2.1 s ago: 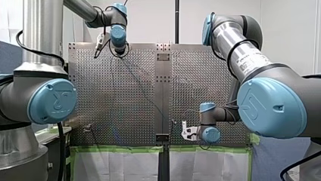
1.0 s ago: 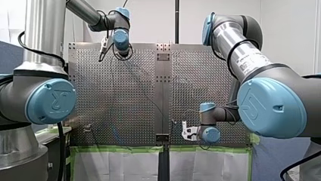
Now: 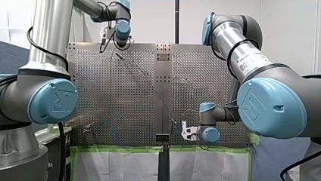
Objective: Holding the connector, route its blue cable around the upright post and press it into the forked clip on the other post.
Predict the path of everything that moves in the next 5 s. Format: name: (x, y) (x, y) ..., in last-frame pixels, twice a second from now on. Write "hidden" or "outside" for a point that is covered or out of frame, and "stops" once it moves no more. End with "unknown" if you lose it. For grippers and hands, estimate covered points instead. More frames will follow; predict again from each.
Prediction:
blue cable with connector: (134, 98) (133, 93) (133, 93) (134, 99) (135, 99) (135, 102) (135, 101) (135, 100) (136, 103) (136, 105) (137, 107)
robot's left gripper: (121, 43) (118, 36) (121, 35) (123, 45) (124, 48) (127, 52) (124, 48) (125, 51) (127, 57) (129, 59) (130, 62)

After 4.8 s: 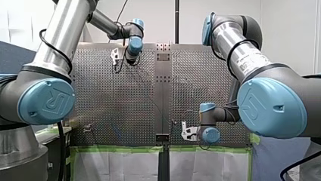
blue cable with connector: (136, 106) (137, 108) (137, 110) (137, 111) (137, 112) (137, 113) (137, 115) (137, 118) (137, 120) stops
robot's left gripper: (130, 61) (132, 66) (135, 72) (135, 75) (134, 78) (137, 82) (141, 87) (146, 97) (148, 107) (153, 108) (154, 109)

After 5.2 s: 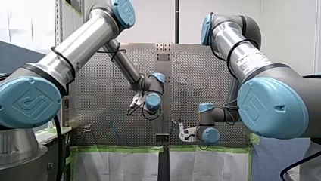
robot's left gripper: (153, 111) (155, 121) (161, 123) (164, 124) (166, 127) (166, 129) (164, 129) (165, 129) stops

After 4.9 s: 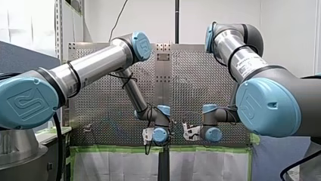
robot's left gripper: (166, 132) (166, 129) (164, 128) (162, 128) (163, 126) (167, 127) (167, 131) (169, 126) (172, 126) stops
robot's right gripper: (193, 129) (197, 128) (198, 127) (199, 126) stops

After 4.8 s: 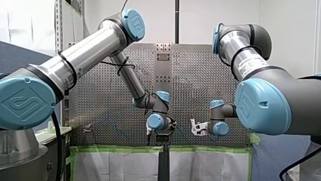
robot's left gripper: (173, 125) (172, 126) (171, 128) (167, 129) (168, 129) (170, 129) (166, 131) (167, 129) (165, 128) (167, 128) (166, 124)
robot's right gripper: (201, 126) (201, 127) (201, 133) (200, 137) (199, 130) (196, 125) (197, 128) (195, 127) stops

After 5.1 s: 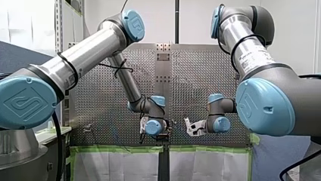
robot's right gripper: (193, 127) (193, 127) (193, 127) (199, 126) (200, 125) (202, 122) (204, 123) stops

